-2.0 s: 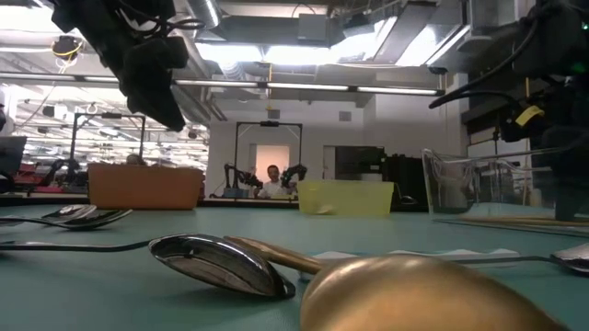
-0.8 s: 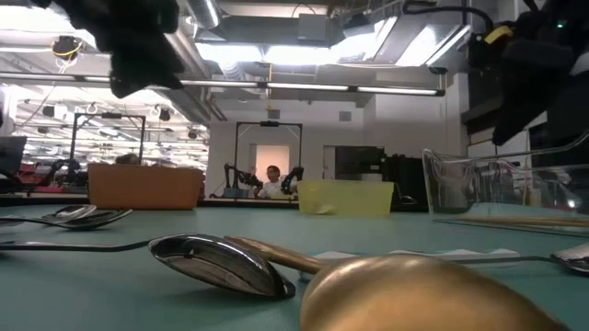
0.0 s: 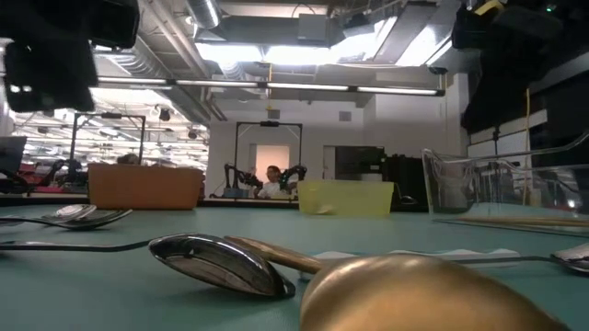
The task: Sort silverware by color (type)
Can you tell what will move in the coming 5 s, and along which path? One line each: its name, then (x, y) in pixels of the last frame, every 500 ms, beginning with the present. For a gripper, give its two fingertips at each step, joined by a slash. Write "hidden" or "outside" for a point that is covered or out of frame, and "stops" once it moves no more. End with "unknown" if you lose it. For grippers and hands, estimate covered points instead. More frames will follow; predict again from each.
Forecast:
dark metal spoon: (77, 220) (77, 220) (77, 220) (77, 220) (78, 220) (78, 221) (78, 222) (115, 173) (147, 121) (176, 118) (173, 127)
robot's left gripper: (91, 107)/(93, 85) (75, 112)/(77, 97) (51, 181)/(51, 180) (42, 214)/(40, 218) (41, 228)/(38, 234) (40, 230)/(38, 234) (37, 230)/(37, 231) (85, 179)/(85, 179) (167, 124)/(167, 124) (198, 120)/(198, 119) (187, 134)/(187, 134)

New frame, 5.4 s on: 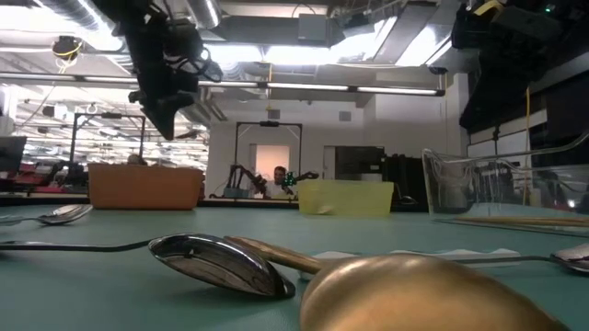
robot's left gripper: (170, 139)/(170, 139) (165, 157)/(166, 157) (161, 180)/(162, 180) (156, 190)/(156, 190) (153, 192)/(154, 193) (153, 192)/(154, 193) (153, 192)/(155, 193) (152, 191)/(156, 194) (152, 191)/(156, 194) (152, 190)/(157, 193) (162, 162)/(167, 165)

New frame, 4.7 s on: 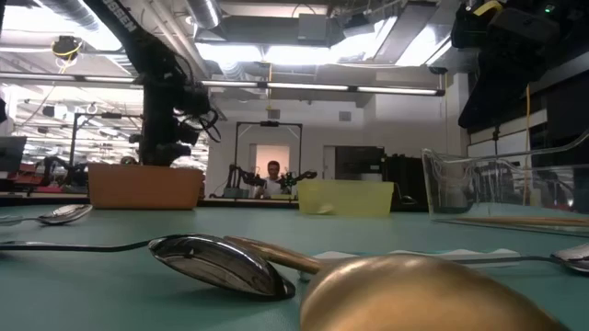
silver spoon: (48, 217) (48, 217) (48, 217) (48, 217) (48, 217) (48, 217) (48, 217) (48, 217) (48, 217) (42, 217) (31, 218)
robot's left gripper: (155, 182)/(159, 185) (171, 148)/(176, 149) (188, 131)/(194, 128) (187, 123)/(193, 117) (145, 113)/(152, 104) (92, 92)/(92, 78) (63, 74)/(36, 58) (61, 83)/(20, 75) (47, 170)/(4, 170) (32, 220)/outside (19, 226)/(5, 226)

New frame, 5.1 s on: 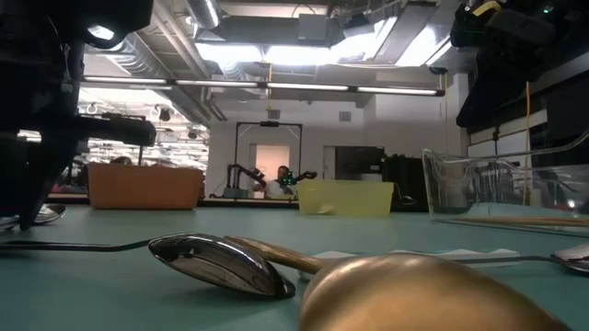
silver spoon: (29, 218) (74, 219) (188, 209) (274, 166) (333, 120) (352, 72) (354, 68) stops
robot's left gripper: (16, 226)/(11, 226) (62, 226)/(58, 227) (179, 217)/(176, 217) (291, 170)/(291, 170) (334, 124)/(335, 123) (353, 82)/(353, 81) (357, 69)/(358, 68) stops
robot's right gripper: (460, 118)/(460, 120) (460, 118)/(460, 120) (450, 110)/(451, 113) (426, 85)/(427, 90) (396, 50)/(399, 57) (389, 41)/(392, 48) (361, 43)/(365, 49) (360, 39)/(365, 44) (356, 40)/(361, 46) (353, 44)/(358, 50) (354, 46)/(355, 47)

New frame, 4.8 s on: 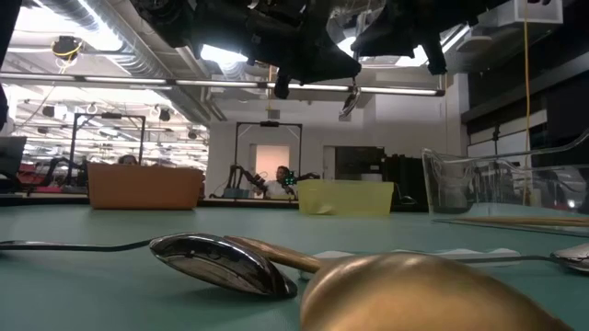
silver spoon: (354, 67) (354, 67) (358, 69) (361, 85) (356, 112) (347, 156) (342, 165) (339, 172) (337, 175) (336, 179) (335, 181)
robot's left gripper: (358, 68)/(359, 67) (358, 68)/(359, 67) (354, 70)/(358, 66) (344, 101)/(352, 95) (338, 117)/(343, 113) (336, 119)/(341, 115) stops
robot's right gripper: (354, 46)/(355, 47) (354, 46)/(355, 47) (359, 48)/(359, 49) (363, 69)/(363, 69) (360, 98)/(360, 98) (350, 141)/(350, 141) (344, 154)/(344, 154) (344, 158)/(344, 158) (340, 157)/(340, 157) (338, 161)/(338, 161) (340, 164)/(340, 164)

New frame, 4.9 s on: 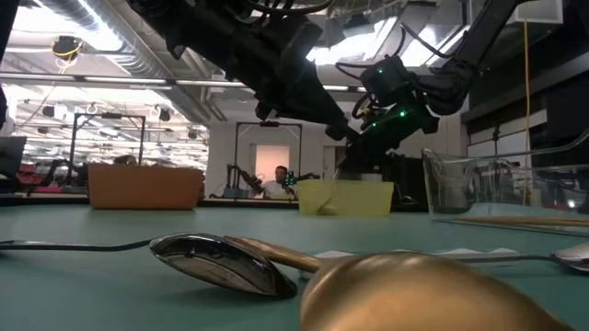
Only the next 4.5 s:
silver spoon: (335, 181) (335, 182) (335, 183) (335, 187) (337, 194) (338, 199) (338, 201) stops
robot's left gripper: (335, 120)/(340, 117) (335, 120)/(340, 117) (335, 120)/(340, 117) (335, 121)/(340, 118) (335, 121)/(339, 118) (335, 121)/(339, 118) (335, 121)/(340, 118) (331, 127)/(335, 125) (312, 138)/(313, 133) (230, 165)/(223, 157)
robot's right gripper: (340, 164)/(340, 164) (340, 164)/(344, 167) (339, 163)/(345, 167) (342, 168)/(348, 170) (348, 177)/(353, 176) (354, 183)/(359, 181) (340, 163)/(345, 162) (335, 152)/(339, 151) (341, 155)/(344, 155) (340, 155)/(344, 155)

